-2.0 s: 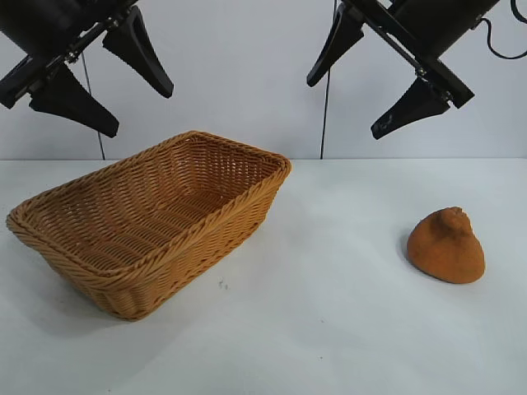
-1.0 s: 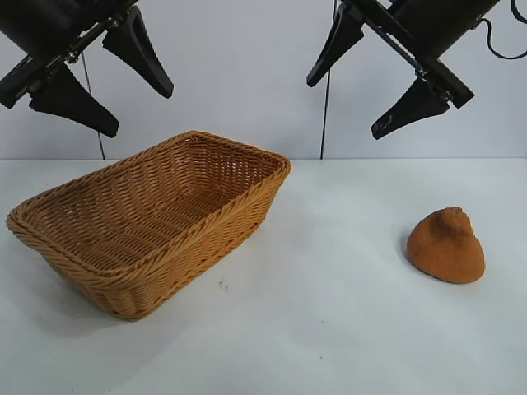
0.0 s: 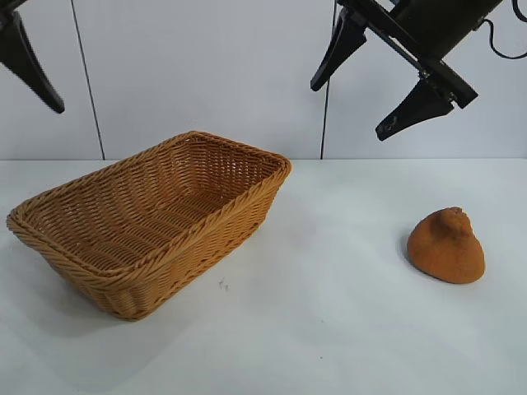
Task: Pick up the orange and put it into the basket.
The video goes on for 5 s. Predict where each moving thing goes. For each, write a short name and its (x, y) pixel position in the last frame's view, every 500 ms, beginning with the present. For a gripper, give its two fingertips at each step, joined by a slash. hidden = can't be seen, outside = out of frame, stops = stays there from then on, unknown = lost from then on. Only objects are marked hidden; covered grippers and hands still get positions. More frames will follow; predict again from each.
woven wicker basket: (149, 222) (149, 222) (149, 222) (149, 222) (198, 188) (207, 210) (203, 221) (219, 213) (223, 230) stops
robot's left gripper: (1, 161)/(48, 129) (6, 259)/(51, 224) (39, 295)/(76, 261) (56, 295)/(80, 271) (92, 239)/(99, 234) (100, 219)/(107, 217) (97, 223)/(104, 222) (118, 225)/(124, 223) (116, 238)/(138, 231) (94, 205)/(141, 194) outside/(40, 135)

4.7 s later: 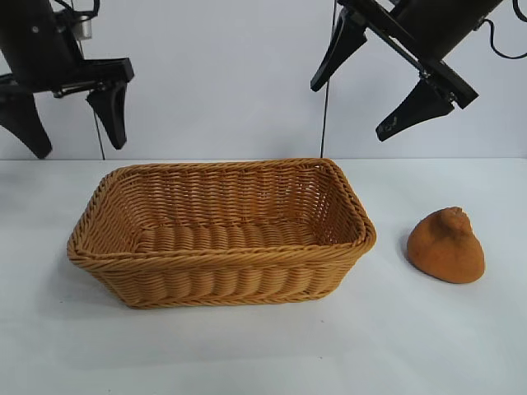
pear-shaped orange: (445, 247) (445, 247) (445, 247) (445, 247) (445, 247) (445, 247) (445, 247) (448, 244) (442, 196) (424, 114) (339, 88)
robot's left gripper: (55, 154)/(104, 151) outside/(18, 134) outside outside stops
robot's right gripper: (327, 104)/(366, 132) (327, 104)/(366, 132) (327, 105)/(367, 133) (327, 104)/(366, 133) (335, 74)/(375, 99) (427, 100)/(476, 105) (427, 166)/(474, 171) (421, 237)/(464, 241) (442, 223)/(443, 223) (434, 83)/(434, 83) (335, 83)/(336, 83)

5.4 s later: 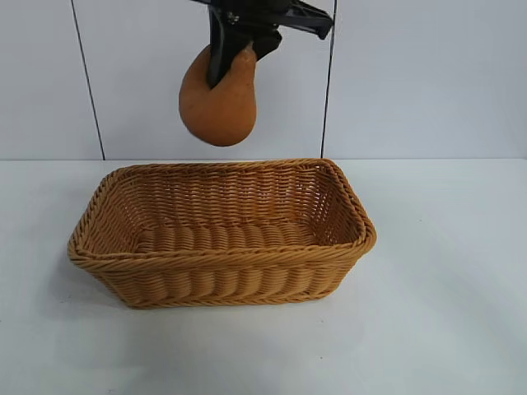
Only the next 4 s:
pear-shaped orange: (218, 97) (217, 211) (211, 226) stops
robot's right gripper: (218, 91)/(219, 91) (214, 207)/(215, 207) (190, 187)/(235, 182) (214, 78)/(262, 77) (365, 67)/(410, 66) (412, 69)/(457, 73) (480, 147)/outside outside outside

